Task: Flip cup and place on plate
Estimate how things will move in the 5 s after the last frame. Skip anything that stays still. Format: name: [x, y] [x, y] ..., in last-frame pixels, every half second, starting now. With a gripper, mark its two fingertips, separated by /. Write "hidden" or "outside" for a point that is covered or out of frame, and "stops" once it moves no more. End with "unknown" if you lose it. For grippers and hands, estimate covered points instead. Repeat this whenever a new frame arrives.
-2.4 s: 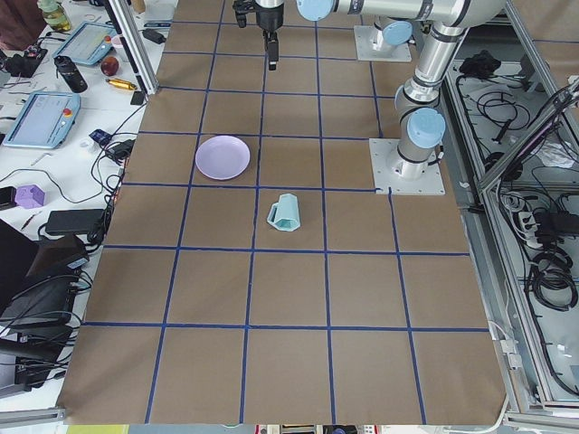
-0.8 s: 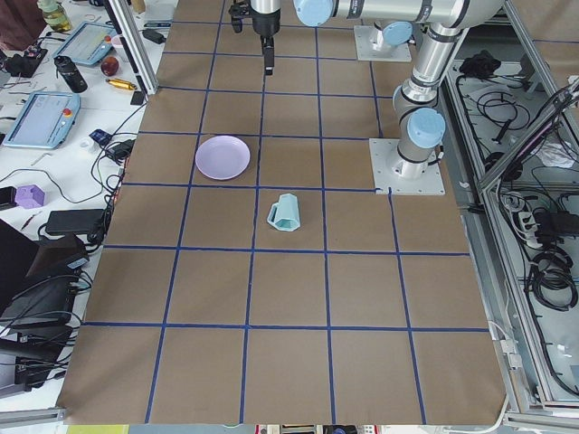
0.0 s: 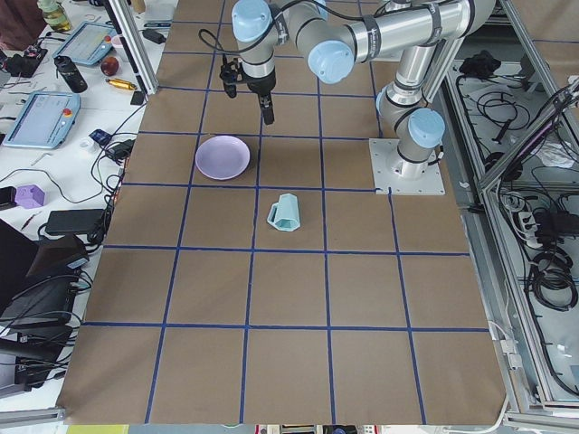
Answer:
light teal faceted cup: [284, 212] [284, 212] [284, 212] hidden hidden hidden [284, 210] hidden [274, 185] [254, 155] [237, 140]
black two-finger gripper: [270, 124]/[269, 120] [273, 164]/[271, 160] [276, 196]/[275, 190] [278, 210]/[279, 201] [280, 223]/[283, 213] [282, 225]/[285, 217] [282, 218]/[283, 215] [280, 214]/[281, 211] [273, 189]/[275, 186] [253, 153]/[255, 150] [237, 135]/[240, 131]

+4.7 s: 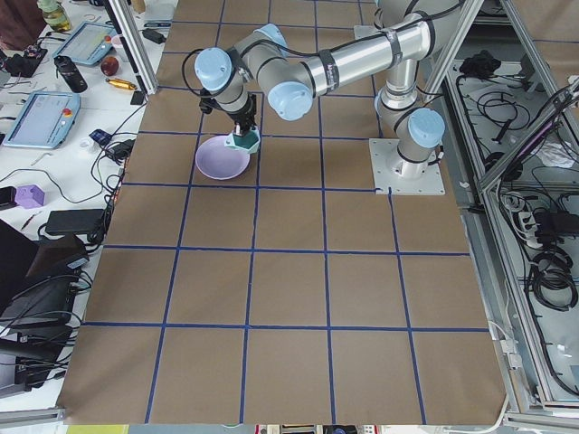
light teal faceted cup: [243, 139] [232, 141] [221, 142] [221, 145] stops
black two-finger gripper: [242, 136]/[245, 132] [233, 134]/[236, 131] [223, 133]/[227, 129] [223, 137]/[228, 132] [223, 140]/[229, 135] [228, 129]/[235, 120] [233, 115]/[241, 101] [242, 102]/[250, 86] [260, 88]/[264, 79] [276, 76]/[276, 72] [274, 73]/[274, 70]

